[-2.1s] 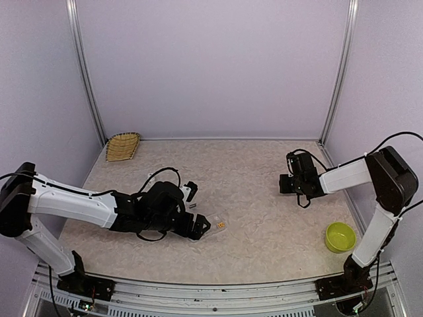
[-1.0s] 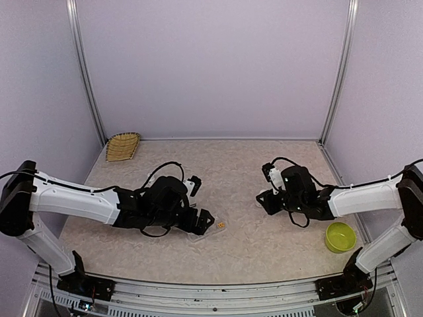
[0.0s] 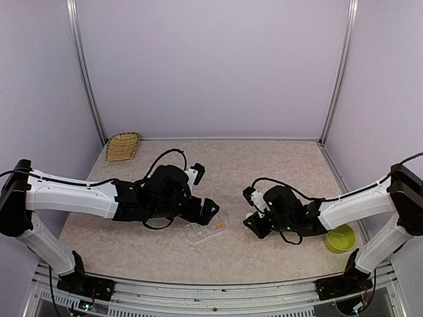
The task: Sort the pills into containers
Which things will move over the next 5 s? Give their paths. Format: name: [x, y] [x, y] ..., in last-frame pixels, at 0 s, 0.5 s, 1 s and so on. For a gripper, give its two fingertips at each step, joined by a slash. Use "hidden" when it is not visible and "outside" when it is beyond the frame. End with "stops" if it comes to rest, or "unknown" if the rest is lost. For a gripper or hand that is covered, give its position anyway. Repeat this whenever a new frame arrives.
white pill bottle: [249, 221] [249, 224] [249, 224] [249, 224] hidden hidden hidden [249, 224] [249, 224] [246, 223] [249, 199]
white bottle cap: [249, 215] [249, 219] [249, 219] [249, 219] hidden hidden hidden hidden hidden hidden [243, 190]
robot's left gripper: [193, 200]/[218, 209] [194, 200]/[218, 210] [211, 199]/[234, 212] [233, 213]/[253, 229] [240, 215]/[254, 227] [245, 219]/[250, 224] [244, 216]/[254, 225] [247, 213]/[256, 220] [246, 214]/[254, 221] [246, 215]/[252, 220] [245, 186]/[251, 192]
robot's right gripper: [245, 223]/[251, 218] [241, 227]/[254, 217] [253, 207]/[273, 196] [282, 198]/[303, 195] [282, 201]/[303, 198] [283, 201]/[304, 198] [283, 201]/[303, 198] [282, 201]/[303, 198] [282, 201]/[302, 198] [281, 202]/[301, 199] [271, 203]/[281, 191]

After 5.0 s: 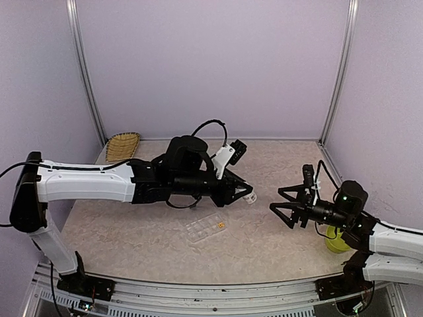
white pill bottle: [249, 196] [257, 194] [259, 194] [258, 193] [257, 191] [255, 189] [255, 189] [254, 190] [253, 190] [250, 190] [246, 193]
robot's left gripper: [245, 185]/[251, 190] [252, 183]/[255, 190] [253, 186]/[256, 193] [249, 183]/[251, 190] [248, 180]/[251, 187] [248, 179]/[251, 186] [248, 179]/[251, 186] [247, 180]/[250, 187] [247, 180]/[249, 187] [233, 172]/[242, 193] [232, 181]/[234, 206]
robot's right gripper: [271, 205]/[279, 191] [270, 208]/[268, 186] [261, 204]/[255, 184] [255, 200]/[250, 185] [252, 200]/[247, 185] [252, 200]/[247, 188] [252, 200]/[246, 188] [252, 197]/[246, 185] [250, 196]/[246, 187] [250, 194]/[248, 187] [244, 195]/[241, 189]

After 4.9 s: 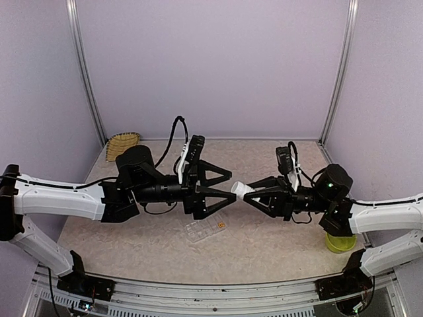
white pill bottle: [247, 193] [245, 194] [246, 197] [250, 192] [252, 187] [243, 197] [240, 190] [246, 180] [252, 177] [256, 175] [257, 177]
white bottle cap: [237, 189] [236, 190] [236, 193] [240, 187] [243, 182] [234, 194] [230, 186] [237, 175] [243, 170] [248, 167] [248, 169]
robot's left gripper: [231, 175]/[235, 198] [232, 184]/[232, 211] [235, 189]/[235, 203] [237, 186]/[238, 193] [240, 171]/[250, 183] [244, 169]/[252, 184] [247, 170]/[253, 186] [246, 172]/[252, 188] [245, 173]/[252, 190] [240, 175]/[249, 191] [232, 167]/[238, 179]
robot's right gripper: [244, 197]/[242, 191] [244, 197]/[241, 193] [245, 202]/[240, 198] [246, 199]/[243, 193] [249, 190]/[249, 183] [234, 202]/[234, 196] [235, 193]/[236, 188] [243, 183]/[244, 178] [255, 171]/[258, 166] [255, 178]/[257, 172] [256, 181]/[257, 174]

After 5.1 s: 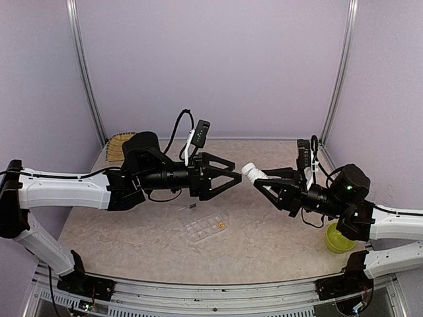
white bottle cap: [249, 169] [245, 174] [245, 175] [245, 176] [245, 176] [245, 177] [245, 176] [246, 175] [245, 170] hidden hidden
robot's left gripper: [234, 166]/[240, 178] [243, 170]/[243, 179] [245, 172]/[244, 180] [246, 171]/[245, 177] [247, 174]/[245, 178] [246, 172]/[245, 175] [246, 171]/[245, 176] [247, 175]/[247, 179] [246, 173]/[246, 175] [238, 171]/[240, 172] [199, 180]/[205, 181]

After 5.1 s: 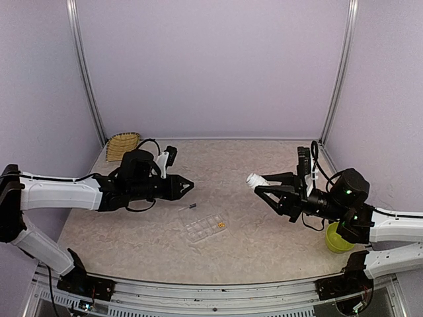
white pill bottle: [259, 184] [258, 185] [258, 187] [255, 195] [244, 208] [241, 212] [240, 211] [238, 214] [234, 220] [230, 227] [226, 233]
clear plastic pill organizer: [204, 224] [204, 224] [204, 224] [204, 224] [204, 224] [204, 224] [207, 224] [213, 224] stops
robot's left gripper: [186, 184]/[192, 185] [162, 197]/[169, 197] [153, 208]/[161, 208] [150, 207]/[169, 206] [161, 215]/[179, 216] [164, 223]/[177, 225] [173, 227]/[186, 230] [186, 230]/[199, 234] [184, 232]/[197, 236] [185, 228]/[198, 232] [184, 226]/[198, 230]
robot's right gripper: [256, 188]/[258, 180] [256, 188]/[258, 180] [255, 191]/[256, 183] [252, 200]/[254, 192] [239, 215]/[240, 207] [238, 216]/[239, 208] [237, 215]/[238, 207] [235, 217]/[236, 210] [229, 227]/[231, 220] [225, 236]/[226, 230] [222, 236]/[224, 230]

